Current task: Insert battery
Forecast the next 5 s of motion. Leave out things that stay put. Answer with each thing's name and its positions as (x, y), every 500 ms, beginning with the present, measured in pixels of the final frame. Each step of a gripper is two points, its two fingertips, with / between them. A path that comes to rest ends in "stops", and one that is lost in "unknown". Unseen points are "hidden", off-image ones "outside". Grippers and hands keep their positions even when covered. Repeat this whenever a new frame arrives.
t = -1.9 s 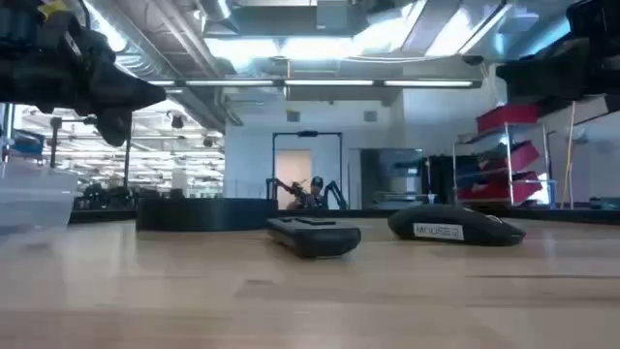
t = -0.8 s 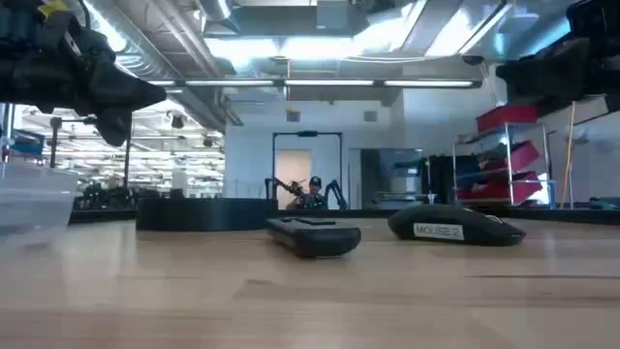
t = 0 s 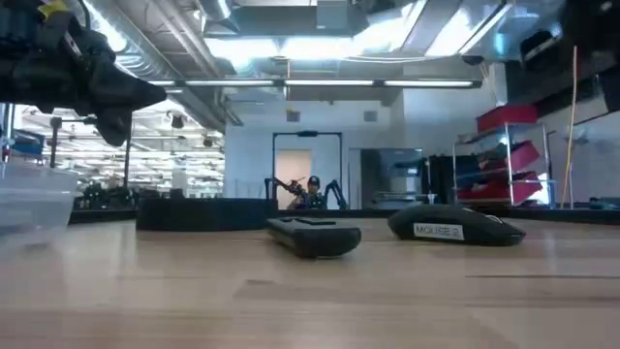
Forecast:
black remote control: (312, 236) (312, 236) (312, 236) (312, 236) (327, 236) (342, 236) (356, 237) (361, 238) (327, 231) (273, 230) (270, 240)
right gripper: (523, 56)/(531, 64) outside (356, 146)/(362, 148) (319, 157)/(327, 171) (310, 186)/(345, 195) (301, 215)/(362, 218) (293, 243)/(380, 242) (311, 249)/(365, 238) (282, 243)/(322, 227) (223, 222)/(277, 201) (239, 188)/(277, 175)

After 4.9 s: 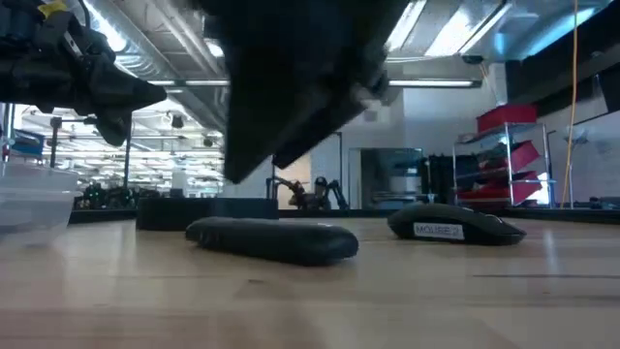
black remote control: (270, 240) (270, 240) (270, 240) (268, 240) (266, 240) (266, 240) (259, 237) stops
right gripper: (232, 183)/(278, 168) (265, 207)/(275, 202) (269, 220)/(278, 215) (275, 169)/(297, 171) (285, 157)/(315, 160) (310, 270)/(327, 258) (324, 257)/(338, 247) (333, 231)/(342, 225) (278, 213)/(287, 207) (185, 164)/(197, 161) (113, 106)/(128, 105)

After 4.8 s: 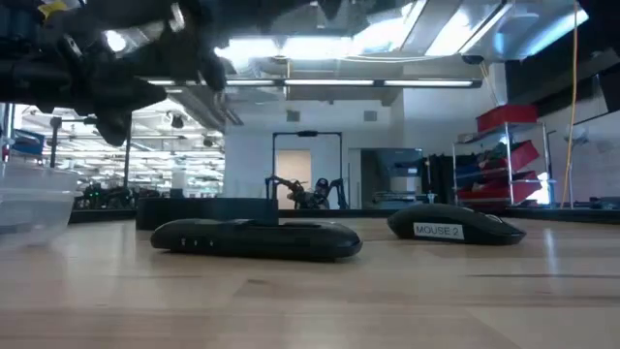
clear plastic container: (29, 204) (29, 204) (29, 204) (29, 204) (29, 204) (29, 204) (29, 204) (63, 196) (91, 190) (98, 192) (106, 176)
black and copper battery: hidden hidden hidden hidden hidden hidden hidden hidden (31, 225) (35, 225) (91, 207)
left gripper: (167, 93)/(165, 98) (167, 93)/(165, 99) (168, 94)/(165, 99) (149, 97)/(143, 102) (96, 107)/(106, 104) (51, 135)/(89, 122) (29, 182)/(57, 171) (71, 212)/(87, 205) (97, 213)/(110, 210) (99, 215)/(111, 212) (93, 202)/(109, 200)
right gripper: (108, 105)/(124, 105) (120, 107)/(133, 107) (131, 109)/(143, 108) (126, 104)/(140, 103) (116, 101)/(130, 102) (151, 125)/(160, 127) (215, 156)/(225, 160) (222, 149)/(232, 153) (150, 113)/(162, 118) (138, 138)/(154, 141) (151, 176)/(177, 183)

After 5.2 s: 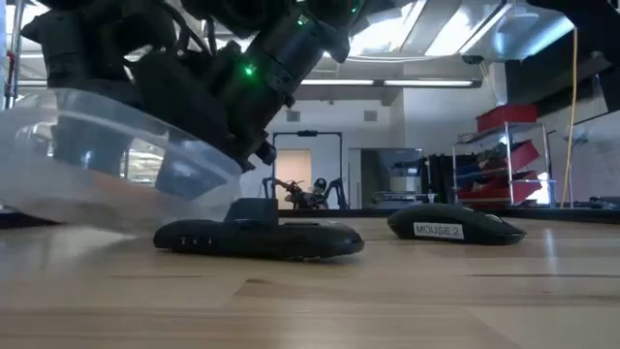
clear plastic container: (111, 165) (124, 175) (137, 185) (150, 196) (165, 202) (163, 200) (163, 203) (163, 204) (166, 198) (168, 201) (167, 206)
black and copper battery: (128, 196) (150, 201) (172, 207) (194, 212) (215, 222) (208, 223) (207, 222) (200, 223) (165, 219) (135, 224) (128, 229)
left gripper: (89, 194)/(107, 191) (112, 189)/(126, 186) (135, 184)/(145, 181) (158, 178)/(165, 175) (164, 180)/(170, 176) (169, 179)/(175, 175) (169, 177)/(176, 173) (141, 179)/(149, 176) (113, 187)/(123, 185) (124, 175)/(133, 171) (137, 163)/(145, 158)
right gripper: (158, 188)/(190, 199) (153, 193)/(185, 204) (148, 198)/(180, 208) (142, 203)/(174, 213) (171, 218)/(210, 223) (181, 206)/(202, 208) (193, 189)/(204, 189) (190, 187)/(210, 188) (171, 191)/(196, 196) (165, 190)/(181, 193) (156, 200)/(168, 203)

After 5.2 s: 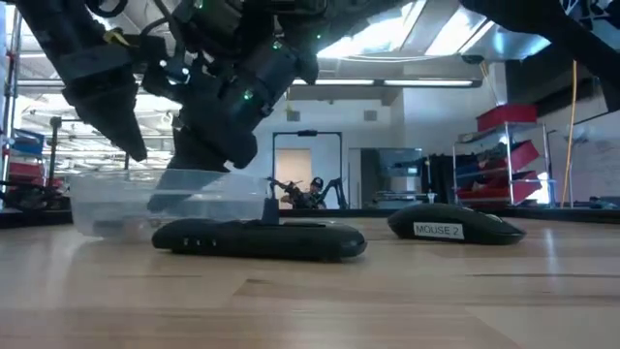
clear plastic container: (167, 206) (167, 206) (166, 206) (163, 206) (161, 206) (153, 206) (145, 206) (145, 206) (156, 206) (164, 206) (174, 205)
black and copper battery: (128, 229) (128, 229) (127, 229) (122, 229) (121, 229) (114, 229) (107, 230) (106, 229) (115, 228) (122, 227) (137, 226)
left gripper: (139, 162)/(146, 157) (140, 165)/(148, 161) (127, 169)/(135, 165) (112, 169)/(119, 165) (97, 170)/(104, 167) (99, 169)/(106, 166) (101, 169)/(108, 166) (103, 169)/(110, 166) (105, 169)/(112, 166) (109, 170)/(117, 166) (113, 170)/(120, 166)
right gripper: (148, 207)/(161, 212) (161, 219)/(175, 221) (161, 212)/(173, 215) (156, 187)/(168, 190) (165, 189)/(178, 193) (159, 200)/(174, 204) (152, 210)/(169, 215) (156, 217)/(173, 222) (174, 219)/(188, 221) (175, 220)/(189, 222) (184, 221)/(198, 221)

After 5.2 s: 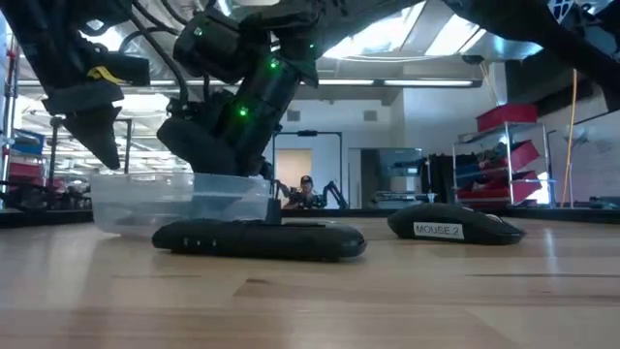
clear plastic container: (180, 205) (176, 205) (170, 206) (170, 206) (167, 206) (160, 206) (161, 204) (174, 201) (178, 201) stops
black and copper battery: (145, 226) (139, 226) (130, 227) (130, 227) (129, 227) (127, 227) (130, 224) (145, 218) (150, 217) (148, 220) (147, 223)
left gripper: (113, 171)/(120, 167) (116, 166)/(123, 162) (116, 163)/(123, 159) (91, 177)/(100, 173) (67, 209)/(76, 202) (72, 222)/(81, 211) (79, 209)/(91, 202) (98, 201)/(107, 196) stops
right gripper: (193, 221)/(207, 221) (183, 220)/(197, 221) (167, 198)/(177, 200) (164, 187)/(173, 190) (166, 219)/(179, 222) (158, 218)/(174, 222) (150, 212)/(167, 217) (158, 211)/(176, 216) (163, 205)/(184, 214) (180, 214)/(193, 216) (181, 214)/(193, 216)

